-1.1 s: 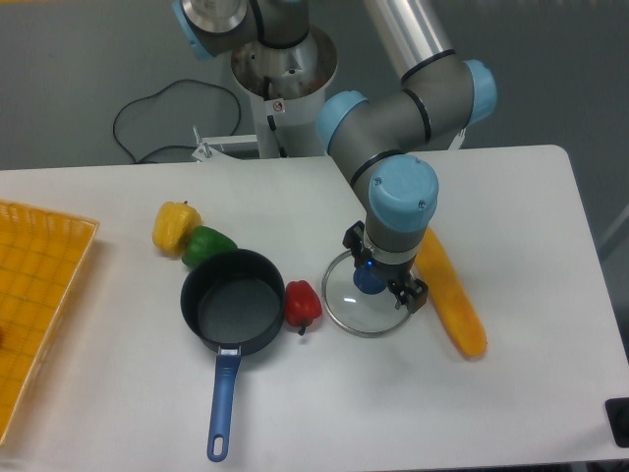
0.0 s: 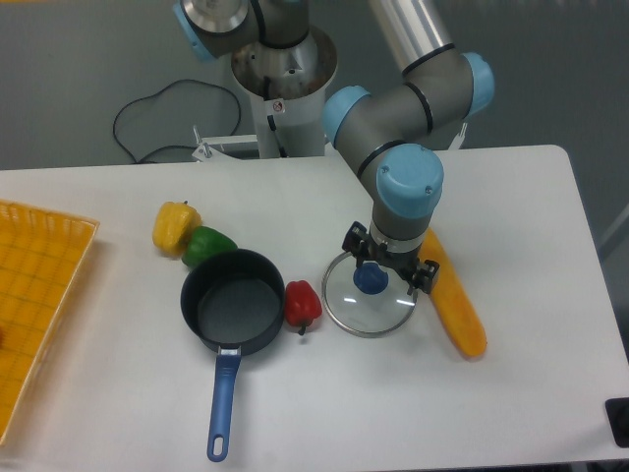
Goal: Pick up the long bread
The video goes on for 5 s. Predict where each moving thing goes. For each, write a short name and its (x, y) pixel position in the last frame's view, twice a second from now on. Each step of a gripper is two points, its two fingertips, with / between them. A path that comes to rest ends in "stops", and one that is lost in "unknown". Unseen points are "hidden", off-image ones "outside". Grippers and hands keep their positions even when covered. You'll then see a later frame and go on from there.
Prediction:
gripper: (409, 288)/(362, 263) (432, 290)/(380, 276) (474, 307)/(421, 297) (489, 315)/(435, 309) (504, 292)/(451, 296) (494, 296)/(443, 303) (497, 302)/(447, 310) (494, 307)/(444, 315) (490, 315)/(440, 322) (484, 316)/(448, 321) (476, 317)/(460, 319)

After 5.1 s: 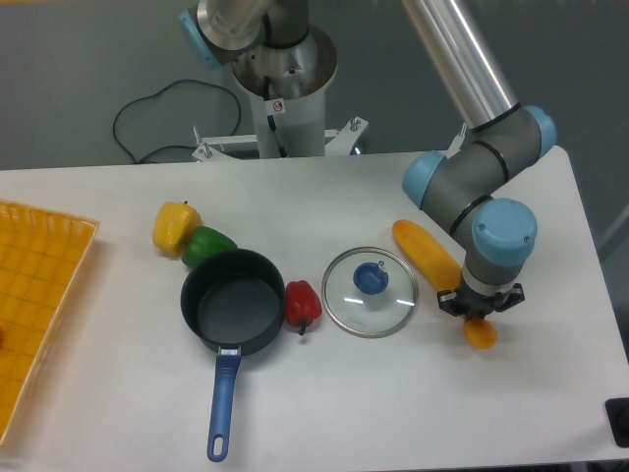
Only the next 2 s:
long orange bread: (447, 281) (454, 274) (452, 269) (430, 273) (407, 281)
gripper: (480, 315)/(467, 317) (486, 304)/(483, 305) (468, 300)/(464, 299) (433, 307)/(429, 305) (396, 319)/(392, 317)

